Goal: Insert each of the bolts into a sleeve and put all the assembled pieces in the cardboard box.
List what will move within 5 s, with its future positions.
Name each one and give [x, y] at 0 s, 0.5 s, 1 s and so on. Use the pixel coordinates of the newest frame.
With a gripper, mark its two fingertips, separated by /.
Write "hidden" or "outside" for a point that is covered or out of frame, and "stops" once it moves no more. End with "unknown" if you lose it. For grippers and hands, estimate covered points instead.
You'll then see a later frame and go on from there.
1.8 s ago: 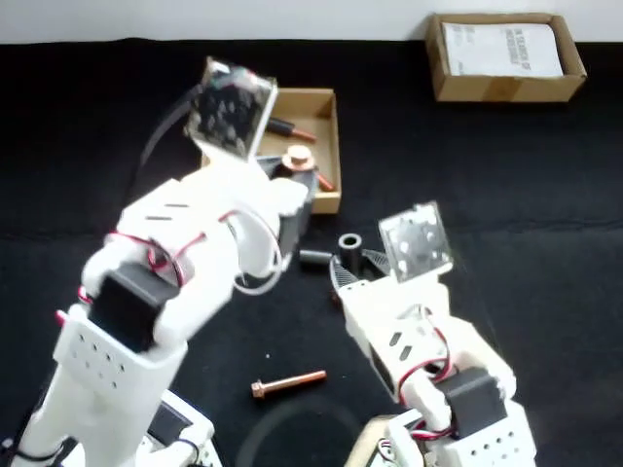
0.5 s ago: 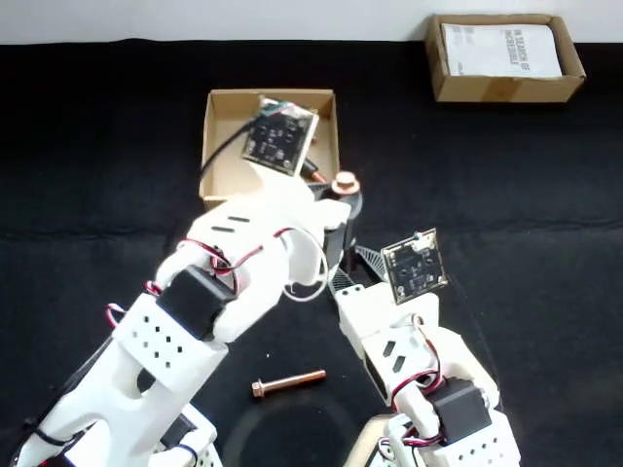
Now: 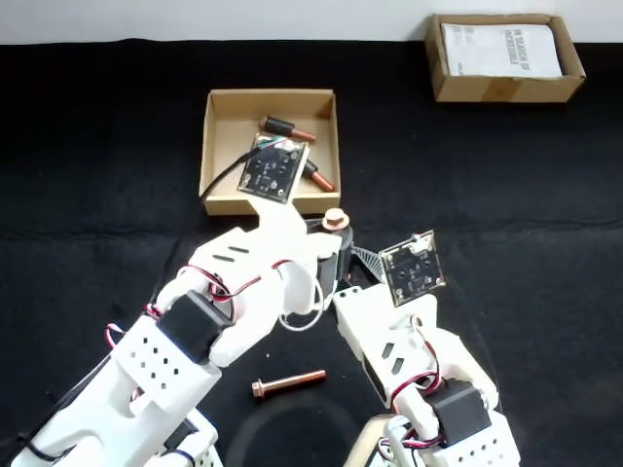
copper bolt: [337, 242] [349, 257] hidden hidden hidden hidden hidden hidden [264, 187] stops
black sleeve: [345, 257] [349, 253] hidden hidden hidden hidden hidden hidden [256, 183] stops
assembled bolt and sleeve: [310, 169] [310, 169] [310, 169] [310, 169] hidden hidden hidden [295, 178] [288, 184] stops
left gripper: [326, 220]/[350, 228] [332, 255]/[372, 271] [243, 277]/[302, 293] [154, 299]/[232, 315] [95, 298]/[167, 280] [63, 313]/[129, 279] [60, 315]/[128, 280] [60, 315]/[128, 280] [66, 318]/[131, 285] [52, 320]/[91, 289] [41, 320]/[60, 295]
right gripper: [330, 262]/[351, 247] [333, 253]/[359, 246] [315, 208]/[338, 197] [297, 163]/[316, 149] [282, 173]/[299, 159] [274, 185]/[294, 170] [261, 181]/[289, 158] [265, 286]/[292, 263] [297, 398]/[317, 375] [289, 400]/[302, 375] [283, 396]/[290, 370]

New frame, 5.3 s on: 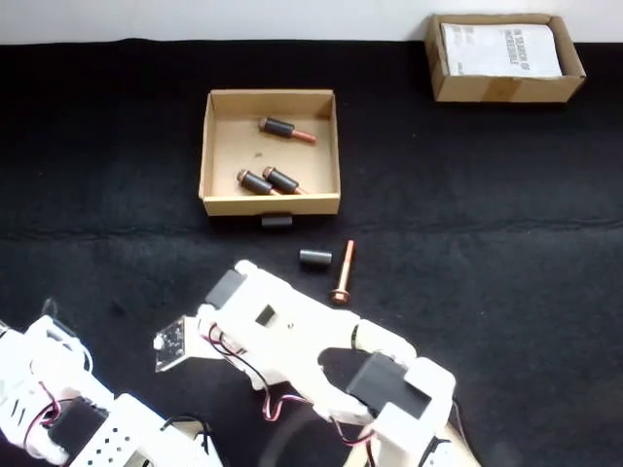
copper bolt: hidden [284, 334] [283, 309] stops
left gripper: [39, 318]/[51, 300] [34, 324]/[43, 306] [53, 321]/[67, 304] [101, 305]/[132, 284] [102, 305]/[133, 283] [103, 305]/[134, 282] [103, 305]/[134, 282] [103, 305]/[134, 282] [152, 300]/[190, 285] [201, 295]/[245, 288] [226, 301]/[260, 297]
right gripper: [281, 386]/[288, 362] [267, 337]/[276, 313] [267, 272]/[280, 247] [303, 271]/[314, 244] [309, 271]/[318, 244] [312, 268]/[319, 244] [311, 263]/[317, 244] [305, 247]/[311, 230] [329, 260]/[341, 244] [354, 273]/[371, 259] [371, 288]/[390, 275]

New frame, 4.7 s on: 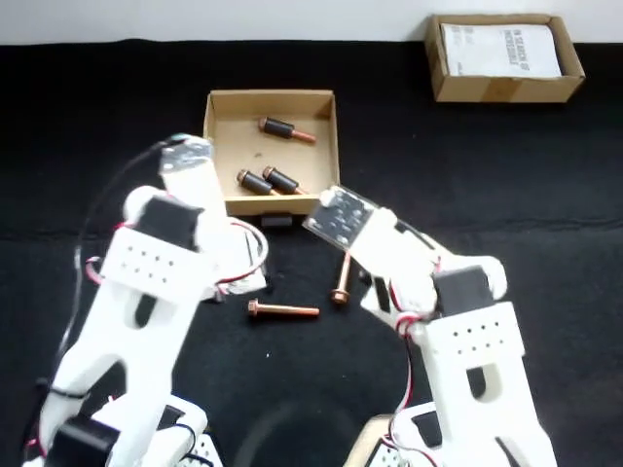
copper bolt: [283, 309] [283, 309] hidden [283, 309] [300, 270] [300, 270] [300, 270] [298, 271] [289, 275] [289, 275] [279, 278]
left gripper: [220, 293]/[268, 289] [230, 306]/[255, 303] [271, 331]/[295, 324] [266, 315]/[290, 311] [261, 251]/[280, 244] [262, 273]/[305, 266] [265, 273]/[317, 265] [261, 259]/[299, 254] [261, 263]/[287, 260] [263, 275]/[303, 273] [261, 281]/[299, 279]
right gripper: [364, 278]/[383, 265] [376, 295]/[394, 281] [381, 303]/[399, 289] [381, 303]/[399, 289] [381, 303]/[399, 289] [380, 303]/[398, 290] [379, 308]/[398, 293] stops

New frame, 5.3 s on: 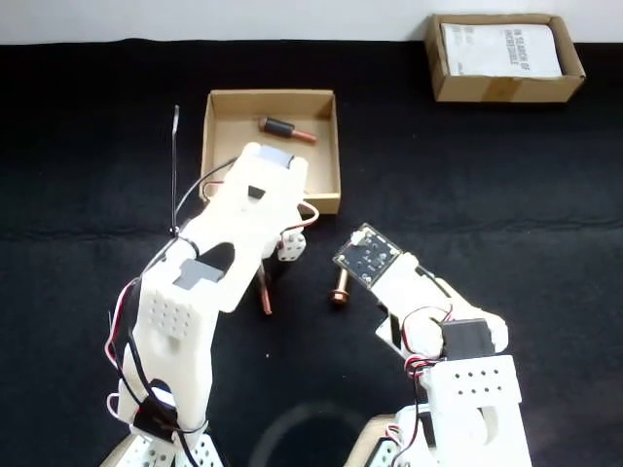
copper bolt: [263, 281] [265, 274] [266, 271] [266, 270] [257, 259] [243, 236] [241, 215] [281, 214] [315, 215] [337, 220] [337, 239]
black sleeve: hidden hidden hidden hidden hidden hidden [359, 243] [341, 259] [333, 267] [340, 265] [340, 265]
left gripper: [255, 278]/[278, 275] [249, 274]/[288, 275] [245, 270]/[290, 273] [251, 264]/[280, 265] [247, 251]/[265, 249] [232, 226]/[251, 224] [227, 201]/[249, 199] [264, 200]/[289, 201] [298, 200]/[324, 204] [322, 204]/[346, 210] [322, 223]/[348, 229]
right gripper: [379, 309]/[397, 295] [379, 310]/[397, 295] [379, 310]/[397, 296] [379, 310]/[397, 296] [377, 295]/[397, 281] [363, 266]/[387, 258] [342, 246]/[370, 243] [325, 262]/[352, 255] [318, 269]/[345, 261] [325, 264]/[350, 257] [325, 264]/[350, 256]

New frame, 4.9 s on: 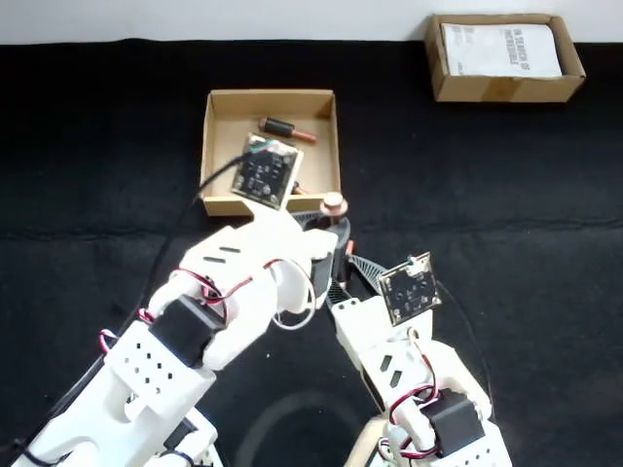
copper bolt: [338, 228] [340, 260] hidden hidden hidden hidden hidden hidden [297, 166] [289, 161] [289, 161]
black sleeve: [340, 265] [340, 265] hidden hidden hidden hidden hidden hidden [287, 163] [280, 159] [280, 159]
left gripper: [323, 213]/[348, 219] [302, 252]/[353, 278] [243, 263]/[307, 285] [165, 260]/[224, 254] [88, 256]/[140, 223] [99, 269]/[149, 234] [105, 279]/[155, 247] [105, 279]/[156, 247] [105, 279]/[156, 247] [105, 279]/[156, 247] [111, 278]/[152, 256]
right gripper: [325, 264]/[350, 256] [325, 262]/[351, 255] [315, 234]/[341, 227] [301, 190]/[323, 179] [286, 146]/[306, 132] [280, 172]/[295, 156] [278, 189]/[298, 161] [264, 226]/[286, 203] [268, 234]/[286, 211] [263, 219]/[277, 203] [314, 203]/[332, 190]

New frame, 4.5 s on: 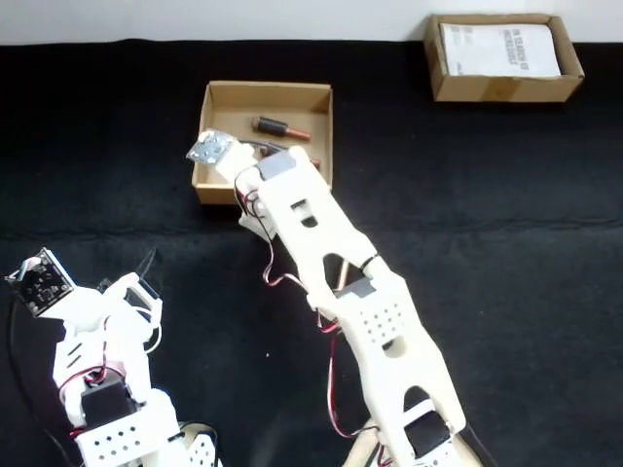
copper bolt: [344, 272] [344, 272] [344, 272] [344, 272] [344, 272] [344, 272] [350, 272] [356, 272] [361, 273] [359, 274] hidden
assembled bolt and sleeve: [280, 128] [279, 134] [278, 140] stops
left gripper: [105, 279]/[156, 247] [111, 278]/[152, 256] [116, 276]/[148, 264] [143, 264]/[167, 259] [200, 236]/[220, 232] [278, 271]/[308, 282] [303, 274]/[331, 287] [328, 277]/[355, 292] [351, 275]/[378, 293] [365, 256]/[396, 277] [361, 286]/[399, 292]
right gripper: [263, 219]/[277, 203] [314, 203]/[332, 190] [365, 187]/[387, 177] [416, 215]/[441, 208] [467, 308]/[494, 306] [518, 328]/[540, 334] [529, 340]/[550, 347] [539, 351]/[560, 360] [548, 361]/[569, 371] [550, 363]/[570, 373] [542, 357]/[563, 367]

